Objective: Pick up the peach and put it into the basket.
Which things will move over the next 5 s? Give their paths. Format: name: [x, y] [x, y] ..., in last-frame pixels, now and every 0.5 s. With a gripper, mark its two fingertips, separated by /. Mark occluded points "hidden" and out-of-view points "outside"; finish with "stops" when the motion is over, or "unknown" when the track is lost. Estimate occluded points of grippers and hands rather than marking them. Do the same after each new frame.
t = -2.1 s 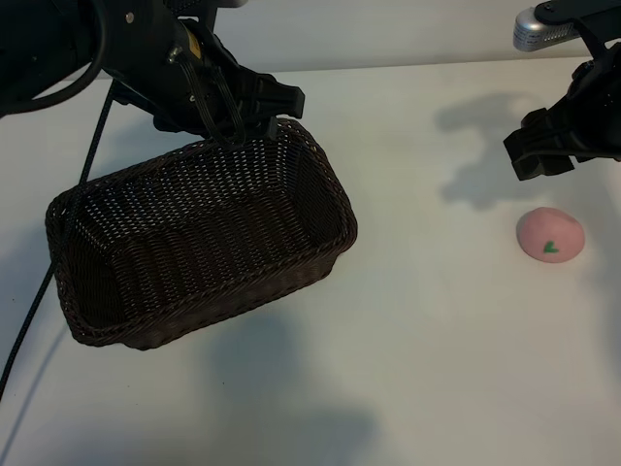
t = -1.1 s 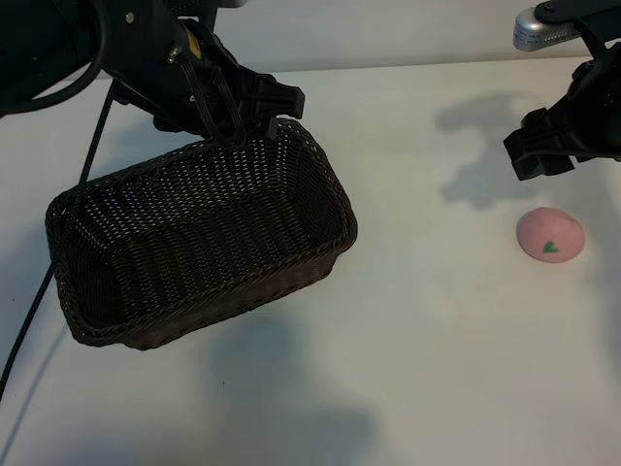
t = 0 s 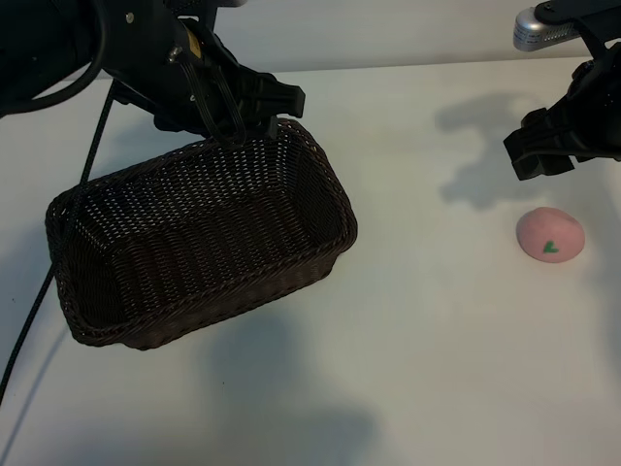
dark brown wicker basket: [202, 234] [202, 234] [202, 234] [202, 234] [202, 234] [202, 234] [202, 234] [204, 233] [209, 234] [215, 233] [235, 224]
robot's left gripper: [227, 125]/[278, 129] [221, 132]/[272, 135] [132, 165]/[189, 166] [43, 239]/[102, 227] [33, 286]/[88, 265] [57, 287]/[106, 265] [76, 298]/[123, 277] [84, 295]/[120, 278] [90, 300]/[121, 286] [89, 278]/[120, 263] [104, 248]/[127, 233]

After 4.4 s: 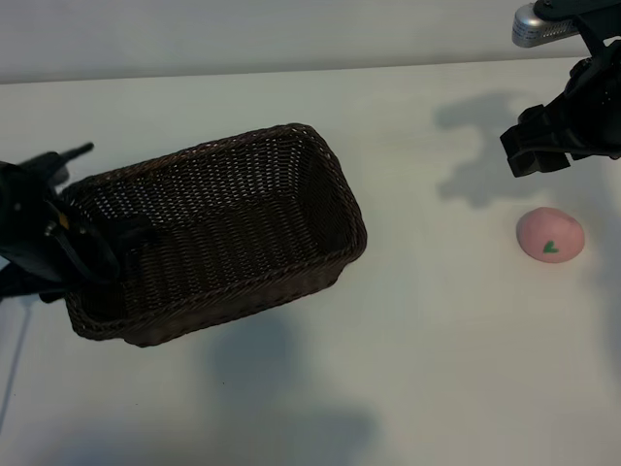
dark brown wicker basket: [213, 234] [233, 225] [253, 216] [264, 180] [273, 137] [300, 153] [322, 166] stops
robot's left gripper: [91, 285]/[122, 271] [98, 251]/[122, 237] [136, 220]/[157, 206] [135, 147]/[154, 133] [159, 139]/[177, 125] [211, 152]/[229, 138] [218, 174]/[234, 160] [217, 175]/[239, 156] [197, 146]/[236, 119] [154, 74]/[200, 58] outside

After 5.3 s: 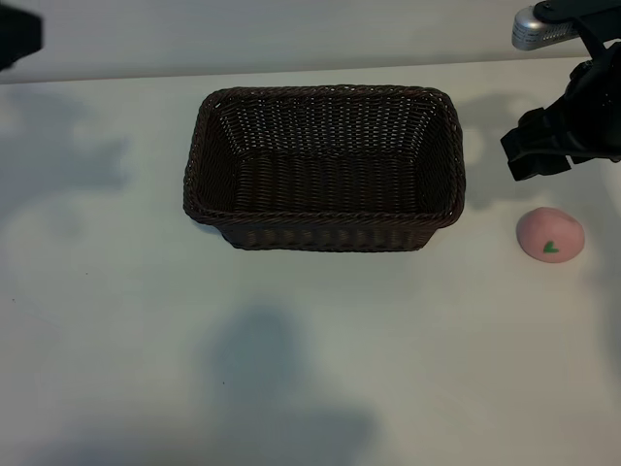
pink peach: [550, 235] [550, 235] [550, 235] [550, 235] [550, 235] [550, 235] [550, 235] [545, 237] [547, 232] [563, 197] [546, 149]
robot's left gripper: outside/[27, 24] outside outside outside outside outside stops
robot's right gripper: [519, 169]/[568, 156] [520, 173]/[569, 161] [520, 174]/[569, 161] [520, 173]/[569, 160] [531, 166]/[582, 154] [546, 194]/[597, 188] [545, 216]/[594, 211] [535, 234]/[580, 231] [549, 240]/[555, 239] [567, 185]/[571, 185] [560, 139]/[564, 139]

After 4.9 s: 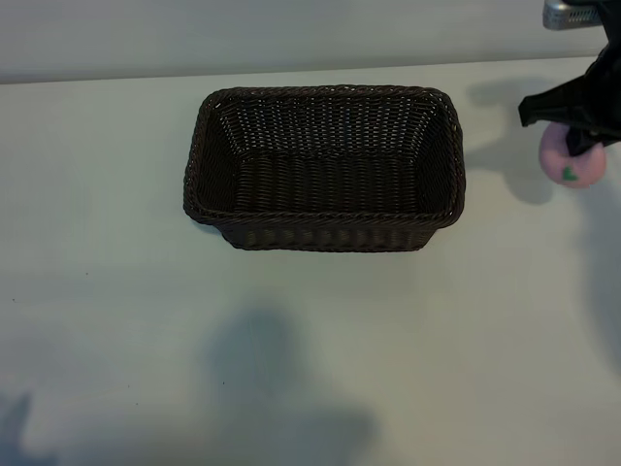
pink peach: [572, 155] [461, 128] [396, 166] [385, 168] [389, 184] [396, 188] stops
robot's right gripper: [573, 147]/[577, 146] [462, 115]/[466, 114] [388, 155]/[392, 154] [378, 163]/[391, 158] [357, 166]/[404, 148] [412, 153]/[456, 142] [498, 127]/[543, 121] [606, 118]/outside outside outside outside

